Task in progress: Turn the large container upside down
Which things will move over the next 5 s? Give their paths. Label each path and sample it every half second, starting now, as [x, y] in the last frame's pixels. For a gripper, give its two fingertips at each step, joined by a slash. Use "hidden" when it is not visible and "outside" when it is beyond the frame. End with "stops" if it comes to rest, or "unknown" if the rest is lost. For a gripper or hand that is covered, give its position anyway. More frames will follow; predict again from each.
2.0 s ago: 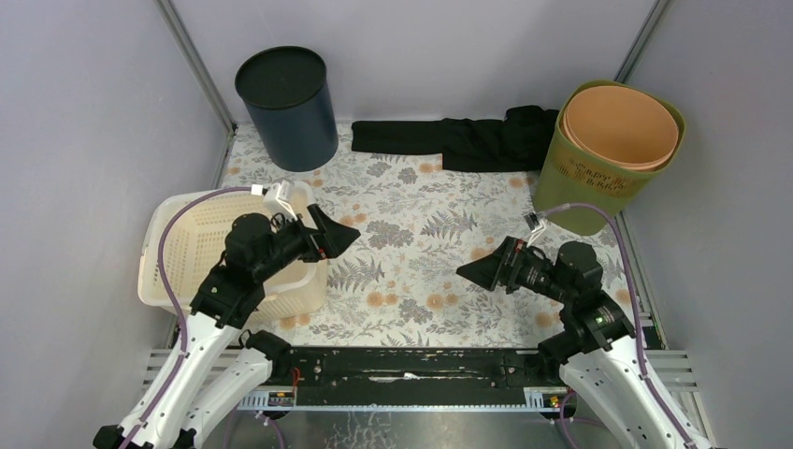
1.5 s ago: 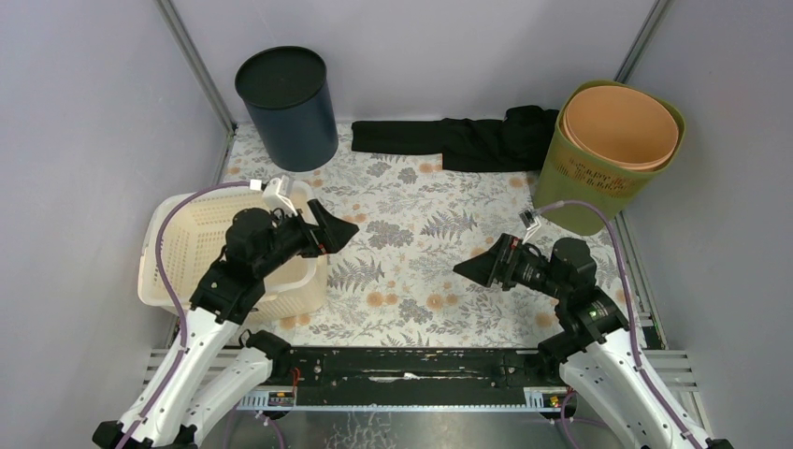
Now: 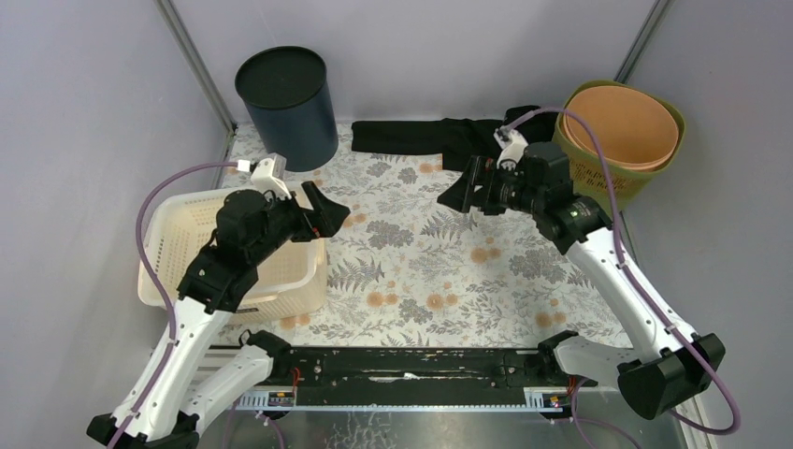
large cream basket: [234, 254] [234, 254] [239, 253] [262, 247] [305, 248] [358, 243] [399, 242] [409, 242] stops
white perforated basket: [230, 248] [230, 248] [235, 247] [259, 241] [303, 241] [357, 234] [399, 232] [410, 232] stops
robot's left gripper: [318, 211]/[350, 208] [296, 224]/[333, 215] [308, 242]/[344, 235] [339, 246]/[376, 244] [383, 255]/[421, 260] [432, 250]/[470, 256] [475, 249]/[512, 255] [489, 233]/[527, 238] [412, 204]/[450, 204] [350, 223]/[388, 220] [332, 228]/[370, 224]
robot's right gripper: [439, 198]/[464, 200] [438, 232]/[460, 234] [441, 247]/[463, 248] [445, 252]/[468, 252] [458, 251]/[485, 251] [482, 246]/[513, 246] [497, 247]/[531, 248] [506, 245]/[540, 247] [487, 251]/[518, 249] [449, 253]/[473, 247] [416, 287]/[439, 266]

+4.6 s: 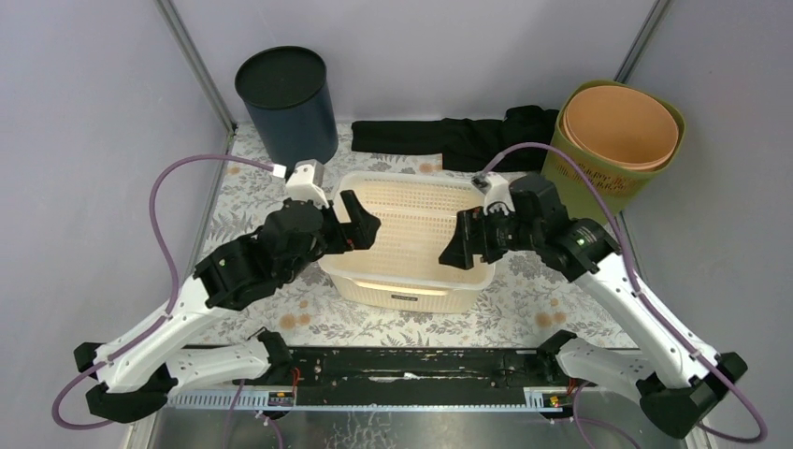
large cream basket: [408, 242] [408, 242] [408, 241] [408, 241] [410, 234] [442, 231] [502, 232] [529, 232] [540, 233] stops
white perforated basket: [408, 232] [408, 232] [408, 231] [408, 231] [411, 225] [444, 222] [505, 223] [533, 224] [544, 226] stops
green bin with orange insert: [608, 155] [608, 155] [608, 155] [608, 155] [608, 155] [608, 155] [608, 155] [620, 153] [629, 151] stops
robot's left gripper: [343, 225]/[381, 222] [328, 229]/[365, 225] [305, 233]/[339, 226] [292, 235]/[324, 227] [289, 235]/[320, 227] [290, 236]/[321, 227] [304, 238]/[337, 231] [317, 237]/[351, 230] [330, 236]/[365, 232] stops
robot's right gripper: [439, 259]/[463, 250] [410, 292]/[434, 267] [402, 298]/[425, 269] [393, 292]/[411, 270] [390, 281]/[405, 268] [403, 269]/[417, 260] [444, 247]/[458, 245] [471, 232]/[485, 233] [478, 240]/[502, 241] [482, 239]/[513, 237] [488, 235]/[500, 233]

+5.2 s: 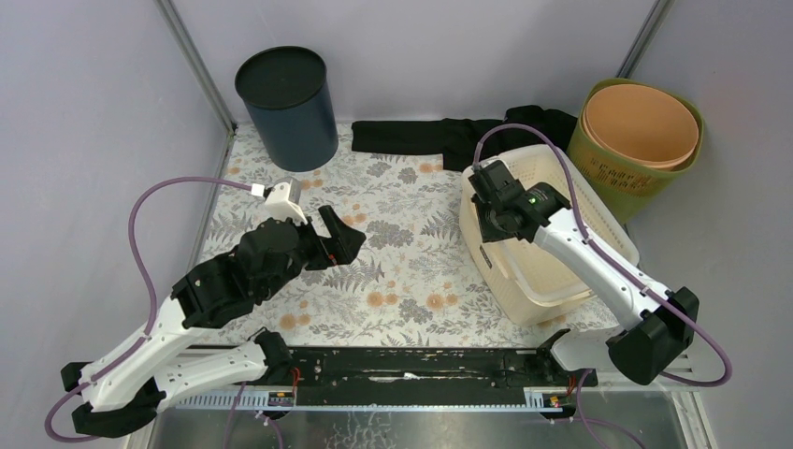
white perforated basket: [550, 227] [548, 219] [545, 212] [540, 202] [533, 203] [531, 210] [523, 204] [494, 194] [465, 192] [437, 195] [411, 198]
robot's left gripper: [331, 241]/[366, 237] [331, 241]/[365, 237] [330, 241]/[365, 237] [331, 241]/[366, 237] [330, 243]/[362, 241] [333, 255]/[365, 254] [331, 254]/[362, 253] [327, 254]/[358, 252] [319, 247]/[348, 245] [306, 238]/[334, 235] [294, 237]/[322, 234]
robot's right gripper: [489, 234]/[498, 233] [494, 215]/[501, 213] [497, 199]/[504, 197] [493, 188]/[499, 187] [482, 188]/[488, 187] [478, 201]/[484, 199] [478, 194]/[484, 192] [469, 176]/[475, 174] [445, 179]/[450, 178] [412, 177]/[416, 177] [390, 173]/[394, 174]

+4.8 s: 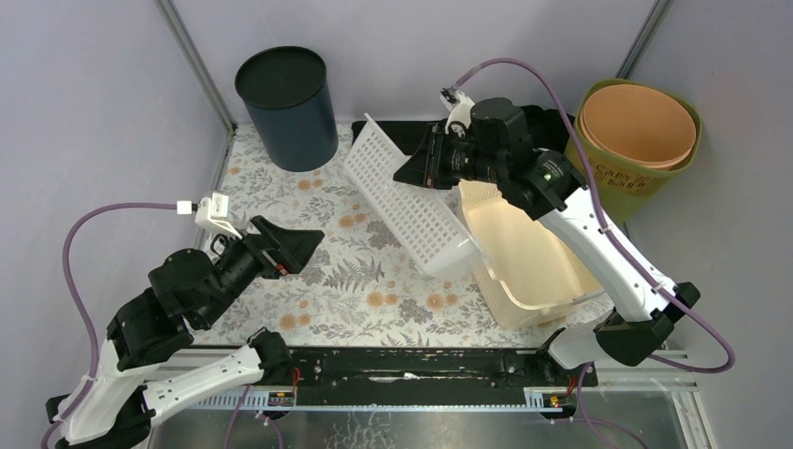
white perforated basket: [419, 197] [396, 200] [373, 207] [352, 208] [332, 215] [312, 220] [293, 225] [277, 221] [272, 225] [270, 236] [275, 242]
robot's left gripper: [296, 237]/[324, 234] [291, 237]/[318, 234] [288, 236]/[315, 233] [283, 234]/[308, 231] [264, 230]/[285, 227] [252, 231]/[272, 229] [241, 231]/[260, 229] stops
robot's right gripper: [395, 175]/[399, 175] [378, 168]/[382, 169] [364, 172]/[366, 174] [348, 162]/[350, 165] [327, 173]/[329, 176] [310, 179]/[312, 182] [289, 185]/[291, 188] [280, 181]/[281, 184] [269, 185]/[270, 188] [286, 196]/[288, 203] [295, 203]/[301, 216]

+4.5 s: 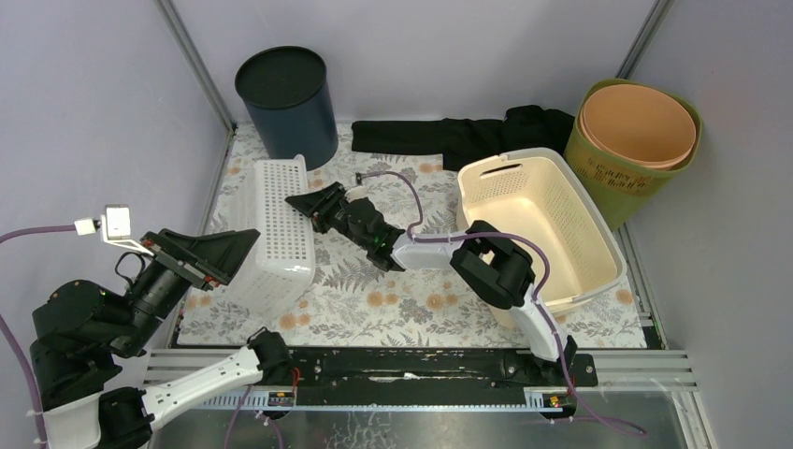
white perforated basket: [270, 237] [275, 242] [283, 243] [288, 246] [289, 248] [285, 249] [276, 254] [265, 262] [260, 272] [270, 274] [280, 273]
robot's left gripper: [239, 232]/[257, 230] [240, 232]/[259, 231] [242, 232]/[261, 231] [243, 232]/[262, 231] [244, 232]/[264, 230] [249, 233]/[270, 231] [253, 235]/[276, 233] [264, 235]/[289, 233] [272, 235]/[299, 233] [273, 235]/[300, 233] [293, 236]/[324, 234]
robot's right gripper: [286, 197]/[289, 204] [296, 203]/[302, 217] [306, 204]/[313, 220] [313, 206]/[323, 226] [315, 210]/[327, 231] [311, 211]/[324, 232] [300, 216]/[314, 236] [287, 225]/[302, 243] [282, 233]/[300, 250] [299, 244]/[315, 260] [317, 242]/[332, 260]

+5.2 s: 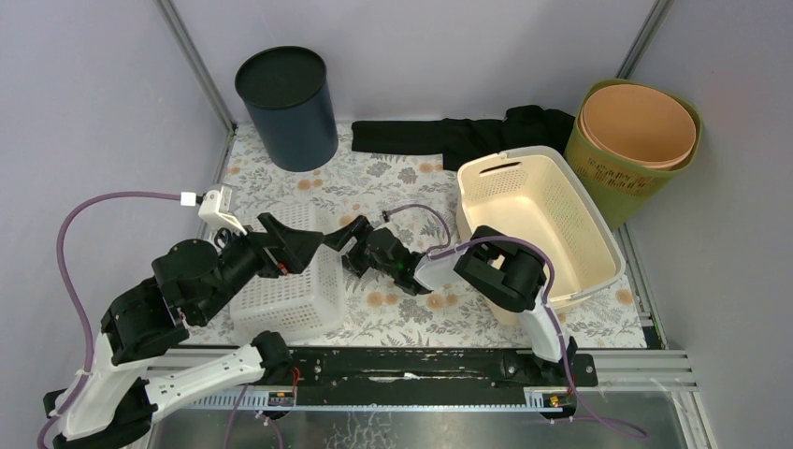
white perforated basket: [284, 273] [269, 264] [253, 260] [239, 268] [236, 280] [241, 276] stops
robot's left gripper: [293, 236]/[325, 235] [290, 237]/[321, 236] [288, 238]/[318, 237] [287, 238]/[318, 237] [288, 238]/[319, 237] [292, 236]/[324, 234] [296, 235]/[329, 233] [300, 237]/[333, 236] [325, 244]/[362, 245] [336, 249]/[372, 252] [338, 251]/[374, 254]
robot's right gripper: [322, 239]/[336, 257] [307, 231]/[322, 250] [287, 226]/[304, 244] [267, 227]/[288, 242] [269, 245]/[294, 255] [286, 245]/[314, 251] [316, 252]/[347, 252] [350, 224]/[385, 217] [412, 232]/[449, 220] [451, 236]/[487, 225] [470, 251]/[490, 246]

